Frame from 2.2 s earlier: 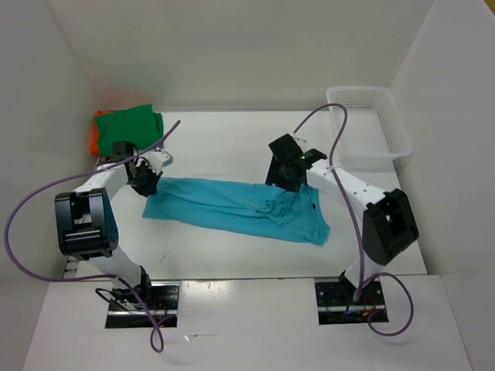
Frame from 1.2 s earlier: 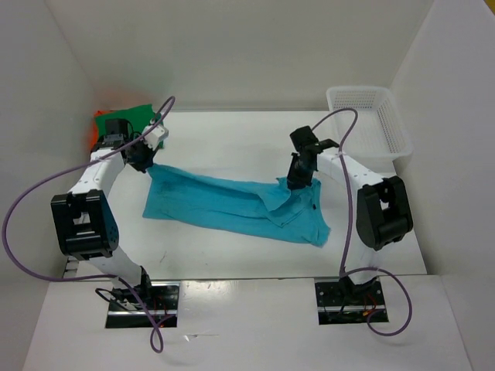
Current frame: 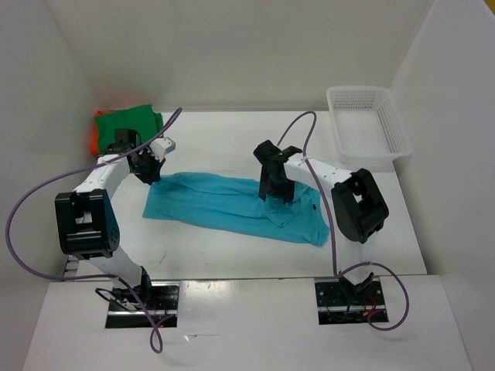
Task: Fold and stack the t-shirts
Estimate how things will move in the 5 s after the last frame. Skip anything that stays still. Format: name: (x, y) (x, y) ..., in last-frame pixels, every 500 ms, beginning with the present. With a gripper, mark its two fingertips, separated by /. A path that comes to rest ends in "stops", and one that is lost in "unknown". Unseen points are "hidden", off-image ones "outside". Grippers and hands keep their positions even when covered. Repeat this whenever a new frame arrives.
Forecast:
robot's left gripper: (159, 179)/(159, 179) (160, 180)/(160, 180) (160, 180)/(160, 180) (160, 180)/(160, 180) (160, 180)/(160, 180) (160, 180)/(160, 180) (160, 160)/(160, 160) (157, 157)/(157, 157) (155, 167)/(155, 167) (151, 177)/(152, 178) (143, 149)/(158, 165)
robot's right gripper: (266, 200)/(284, 202) (275, 203)/(279, 204) (274, 196)/(284, 198) (272, 197)/(285, 200) (270, 200)/(282, 202) (277, 200)/(277, 200) (308, 162)/(308, 162) (309, 175)/(309, 175) (305, 209)/(305, 209) (301, 226)/(309, 234) (305, 217)/(320, 239)

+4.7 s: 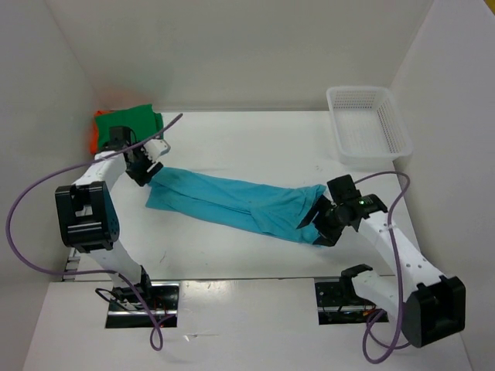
teal t-shirt: (241, 203) (241, 203) (233, 200) (221, 191) (216, 185) (221, 184) (221, 184) (221, 184) (221, 184) (237, 186) (244, 190)
robot's left gripper: (138, 167)/(150, 181) (156, 159)/(171, 173) (154, 168)/(164, 179) (138, 196)/(153, 210) (148, 205)/(162, 219) (178, 225)/(183, 242) (148, 201)/(166, 215) (149, 190)/(169, 202) (148, 191)/(169, 203) (160, 189)/(176, 207) (210, 226)/(194, 246)
robot's right gripper: (299, 228)/(314, 241) (308, 229)/(323, 251) (307, 225)/(307, 225) (275, 142)/(292, 149) (274, 156)/(288, 160) (259, 121)/(277, 127) (285, 144)/(312, 149) (221, 237)/(229, 236) (205, 241)/(221, 238) (249, 243)/(249, 243) (261, 251)/(278, 252)

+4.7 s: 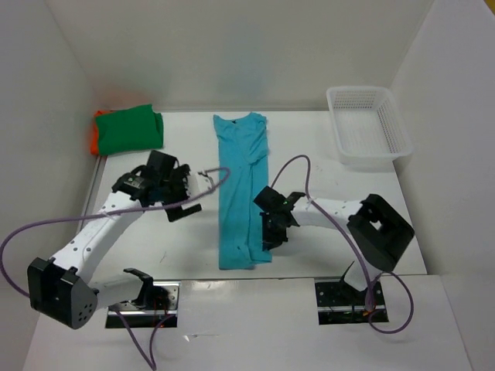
teal t-shirt: (244, 190) (244, 190) (244, 190) (244, 190) (244, 183) (244, 172) (244, 164) stops
robot's left gripper: (180, 188)/(187, 213) (214, 251)/(195, 262) (231, 260)/(213, 265) (230, 269)/(225, 270) (231, 268)/(231, 268) (231, 194)/(231, 194) (232, 178)/(232, 178) (229, 164)/(229, 166) (222, 150)/(222, 167) (236, 204)/(224, 222) (234, 205)/(230, 212)
robot's right gripper: (264, 248)/(266, 248) (261, 250)/(277, 252) (260, 253)/(276, 254) (262, 257)/(277, 259) (269, 261)/(269, 261) (265, 200)/(265, 200) (263, 176)/(263, 176) (261, 166)/(269, 168) (277, 174)/(290, 177) (265, 193)/(280, 197) (261, 205)/(276, 209)

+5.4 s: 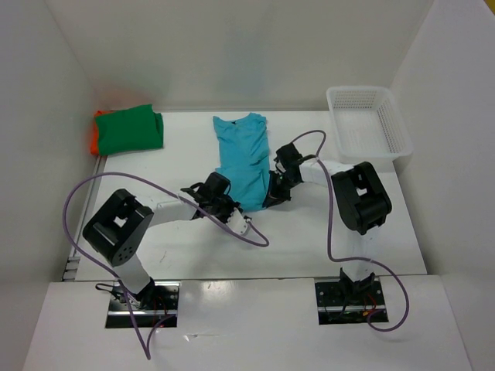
teal t-shirt: (244, 162) (252, 194) (254, 206) (259, 203) (260, 198) (260, 199) (260, 197) (260, 197) (260, 197) (256, 193) (209, 157)
robot's left gripper: (233, 208)/(233, 208) (227, 224)/(227, 224) (233, 198)/(233, 198) (245, 178)/(245, 178) (229, 155)/(234, 174) (247, 158)/(254, 172) (226, 167)/(236, 174) (223, 181)/(236, 189) (237, 198)/(250, 203) (241, 199)/(241, 199) (195, 150)/(195, 150)
robot's right gripper: (264, 206)/(264, 206) (263, 239)/(263, 239) (279, 213)/(279, 213) (289, 193)/(289, 193) (287, 174)/(299, 180) (276, 178)/(276, 178) (278, 187)/(278, 187) (278, 156)/(290, 160) (287, 167)/(298, 171) (300, 158)/(311, 163) (302, 149)/(314, 154)

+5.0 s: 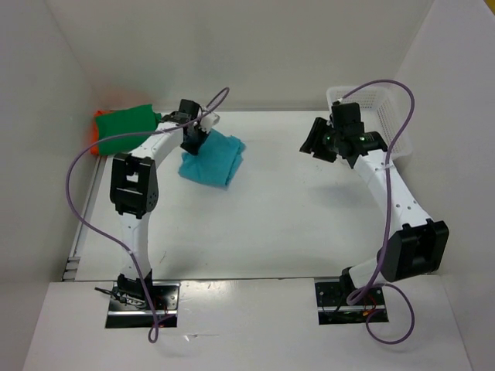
teal t-shirt: (212, 158) (174, 145) (146, 139) (129, 138) (126, 138) (124, 138) (124, 138) (124, 138) (122, 136) (116, 129) (121, 130)
robot's left gripper: (197, 154)/(197, 154) (159, 130)/(159, 130) (124, 129)/(124, 129) (95, 127)/(106, 132) (101, 126)/(125, 136) (143, 138)/(164, 150) (140, 137)/(161, 149) (138, 143)/(155, 153) (141, 147)/(143, 148) (129, 127)/(131, 128) (138, 128)/(147, 130)
robot's right gripper: (302, 149)/(314, 154) (302, 152)/(314, 156) (302, 152)/(314, 157) (301, 155)/(313, 159) (300, 157)/(314, 162) (301, 162)/(317, 167) (302, 168)/(319, 174) (301, 169)/(317, 175) (300, 165)/(316, 171) stops

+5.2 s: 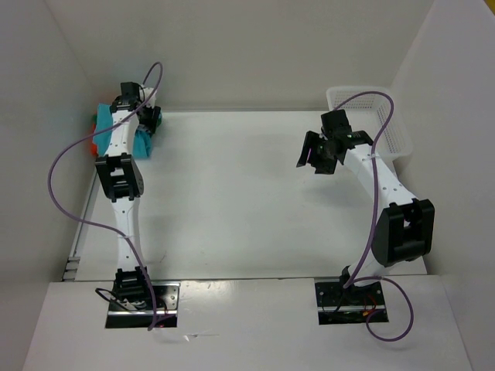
robot's left gripper: (140, 129)/(155, 132) (131, 107)/(153, 112) (147, 125)/(154, 126) (146, 126)/(165, 129) (115, 132)/(143, 136) (131, 180)/(155, 184) (171, 144)/(191, 153) (206, 129)/(225, 137) (230, 149)/(248, 160) (252, 175)/(267, 191) (265, 186)/(279, 206)
robot's right gripper: (299, 165)/(315, 171) (298, 164)/(315, 170) (303, 165)/(312, 168) (303, 165)/(318, 171) (315, 174)/(341, 180) (315, 174)/(341, 179) (316, 171)/(342, 177) (316, 174)/(342, 180) (317, 174)/(343, 181) stops

